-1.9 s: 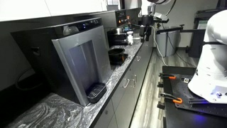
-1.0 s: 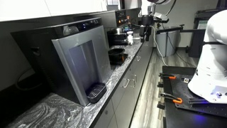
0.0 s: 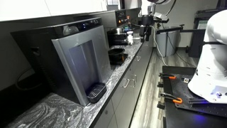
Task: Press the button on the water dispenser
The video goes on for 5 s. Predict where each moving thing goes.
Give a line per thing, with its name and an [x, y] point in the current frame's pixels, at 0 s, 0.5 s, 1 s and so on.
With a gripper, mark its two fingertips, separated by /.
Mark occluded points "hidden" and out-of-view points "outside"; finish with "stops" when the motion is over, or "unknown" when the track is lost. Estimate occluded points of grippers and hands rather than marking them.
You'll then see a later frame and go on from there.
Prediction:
gripper: [147, 41]/[143, 42] [147, 41]/[143, 42] [147, 41]/[143, 42] [144, 41]/[140, 43] [141, 38]/[138, 40] [136, 33]/[135, 36] [134, 33]/[134, 37] [132, 33]/[132, 36] [123, 30]/[125, 33] [113, 30]/[113, 30] [99, 31]/[99, 31]

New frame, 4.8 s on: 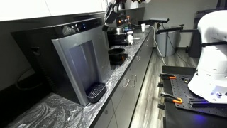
gripper: [104, 31]/[104, 31] [92, 31]/[92, 31] [82, 26]/[82, 26] [77, 28]/[77, 28] [76, 30]/[76, 30] [75, 30]/[75, 30] [73, 31]/[73, 31] [72, 31]/[72, 31] [72, 31]/[72, 31] [77, 35]/[77, 35] [95, 31]/[95, 31]

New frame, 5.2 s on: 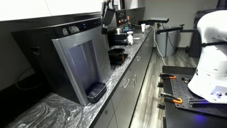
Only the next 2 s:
gripper: [103, 34]/[103, 34] [116, 39]/[116, 39] [123, 41]/[123, 41] [126, 42]/[126, 43] [133, 41]/[133, 46]

